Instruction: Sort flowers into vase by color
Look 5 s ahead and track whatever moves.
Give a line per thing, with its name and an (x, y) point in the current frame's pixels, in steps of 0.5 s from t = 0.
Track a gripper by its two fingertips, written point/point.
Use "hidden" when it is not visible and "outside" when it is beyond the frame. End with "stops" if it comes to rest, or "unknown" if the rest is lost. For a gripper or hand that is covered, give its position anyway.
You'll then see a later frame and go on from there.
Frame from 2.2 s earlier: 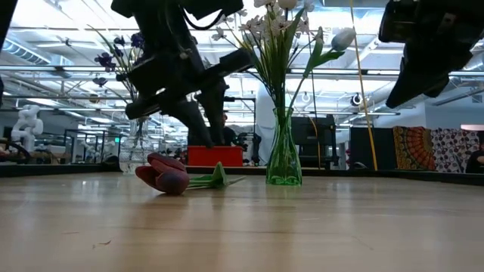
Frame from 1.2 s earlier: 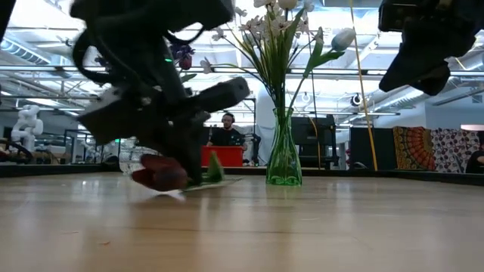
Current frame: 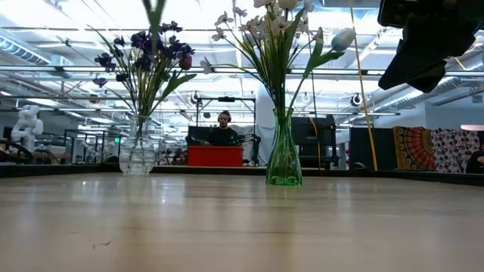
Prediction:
red tulip with green stem: (154, 11) (131, 12) (118, 15) (123, 18) (129, 29) (132, 20) (134, 19) (134, 46) (137, 68) (141, 70) (143, 68)
robot's left gripper: outside outside (121, 1)/(121, 1) (128, 8)/(128, 8) (135, 19)/(135, 19) (137, 8)/(137, 8) (139, 6)/(139, 6) (139, 37)/(140, 37) (136, 64)/(136, 64) (144, 58)/(147, 58) (140, 59)/(149, 59)
robot's right gripper: (381, 85)/(381, 85) (380, 85)/(380, 85) (361, 83)/(361, 83) (359, 84)/(359, 84) (359, 84)/(359, 84) (359, 84)/(359, 84) (359, 84)/(359, 84) (359, 84)/(359, 84) (359, 84)/(359, 84) (358, 83)/(358, 83) (355, 78)/(355, 78)

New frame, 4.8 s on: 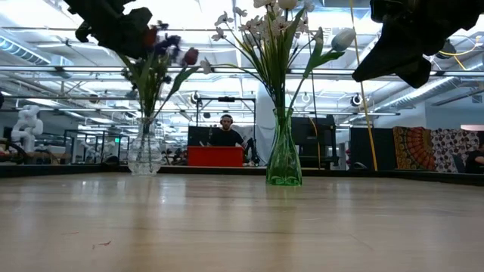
robot's left gripper: (140, 57)/(147, 57) (140, 60)/(149, 59) (138, 59)/(145, 57) (126, 60)/(130, 55) (137, 53)/(135, 45) (152, 51)/(142, 42) (131, 48)/(120, 37) (121, 41)/(110, 30) (122, 65)/(111, 56) stops
robot's right gripper: (355, 78)/(355, 78) (354, 78)/(354, 78) (354, 78)/(354, 78) (355, 78)/(355, 78) (355, 78)/(355, 78) (352, 79)/(352, 79) (350, 80)/(350, 80) (350, 81)/(350, 81) (351, 81)/(351, 81) (350, 81)/(350, 81) (354, 109)/(354, 109)

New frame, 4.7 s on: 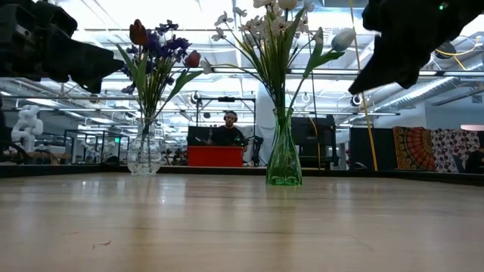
robot's right gripper: (349, 89)/(349, 89) (343, 118)/(343, 118) (361, 98)/(361, 98) (383, 89)/(383, 89) (392, 81)/(392, 81) (394, 65)/(394, 65) (390, 67)/(390, 67) stops

